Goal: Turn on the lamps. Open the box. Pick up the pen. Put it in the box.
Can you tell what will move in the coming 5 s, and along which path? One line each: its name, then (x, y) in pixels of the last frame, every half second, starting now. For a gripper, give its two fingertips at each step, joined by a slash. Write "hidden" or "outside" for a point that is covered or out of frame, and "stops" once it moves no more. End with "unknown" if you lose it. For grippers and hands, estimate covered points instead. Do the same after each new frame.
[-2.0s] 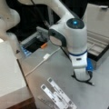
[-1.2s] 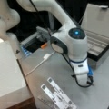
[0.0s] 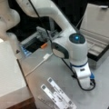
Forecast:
black pen: (83, 80) (83, 80) (83, 80) (83, 80) (84, 79) (84, 78) (84, 76) (83, 71) (82, 64) (81, 56) (82, 50)
gripper: (82, 86)/(77, 74) (83, 86)/(78, 75) (83, 86)/(78, 75) (84, 86)/(79, 75) (83, 82)/(81, 77) (82, 80)/(82, 79) (82, 78)/(81, 77) (81, 73)/(81, 72) (80, 66)/(80, 65) (78, 58)/(79, 56) (79, 52)/(80, 51)

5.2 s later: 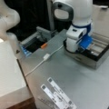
black pen: (82, 48) (83, 45) (84, 43) (87, 40) (90, 39) (91, 41) (91, 43) (91, 44) stops
gripper: (80, 49)/(81, 48) (81, 47)/(82, 46) (82, 44)/(83, 43) (85, 41)/(86, 40) (87, 40)/(88, 39) (88, 42)/(89, 41) (89, 43)/(90, 42) (87, 45)/(92, 40) (85, 45)/(92, 38) (81, 45)/(89, 38) (74, 51)/(83, 43)

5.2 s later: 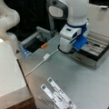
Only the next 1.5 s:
gripper: (70, 53)/(79, 45) (62, 55)/(72, 47) (56, 57)/(67, 49) (56, 57)/(67, 49)

